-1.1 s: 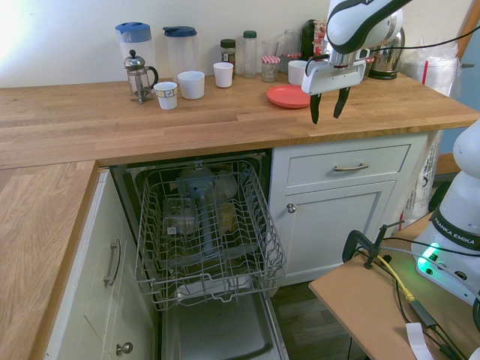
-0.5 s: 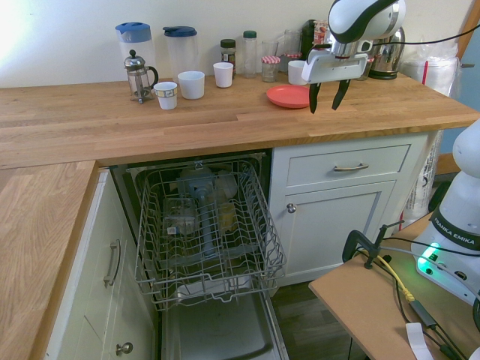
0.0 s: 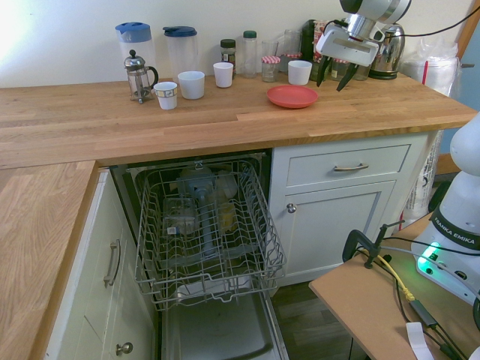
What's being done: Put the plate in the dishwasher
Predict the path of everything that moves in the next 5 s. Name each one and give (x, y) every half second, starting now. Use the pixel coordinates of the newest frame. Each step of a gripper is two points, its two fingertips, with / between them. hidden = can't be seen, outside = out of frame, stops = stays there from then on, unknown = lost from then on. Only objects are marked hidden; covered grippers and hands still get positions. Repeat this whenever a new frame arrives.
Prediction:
red plate: (293, 97) (293, 97) (293, 97) (292, 97) (290, 97) (287, 97) (289, 90) (276, 62) (250, 63) (223, 82) (219, 84)
robot gripper: (318, 86)/(338, 90) (311, 87)/(330, 93) (304, 88)/(322, 97) (302, 90)/(319, 98) (305, 95)/(316, 99) (307, 99)/(312, 99) (309, 90)/(313, 89) (298, 55)/(301, 54) (268, 44)/(271, 43) (231, 51)/(234, 50) (219, 56)/(220, 53)

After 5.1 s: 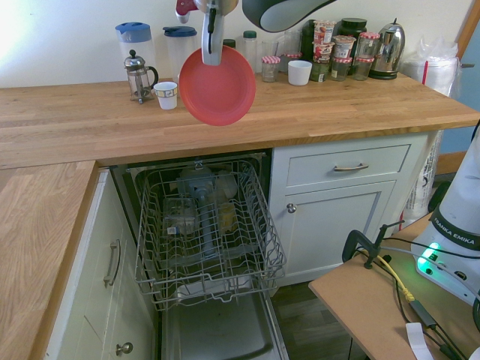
red plate: (217, 85) (186, 87) (155, 104) (160, 128) (164, 152) (169, 179) (178, 200) (182, 211) (182, 219) (181, 227) (181, 234)
robot gripper: (216, 57)/(217, 54) (183, 65)/(184, 61) (150, 86)/(150, 82) (153, 113)/(153, 109) (155, 140)/(155, 135) (160, 170)/(160, 166) (170, 194)/(170, 189) (175, 207)/(175, 202) (175, 216)/(175, 212) (174, 225)/(174, 220) (172, 234)/(172, 227)

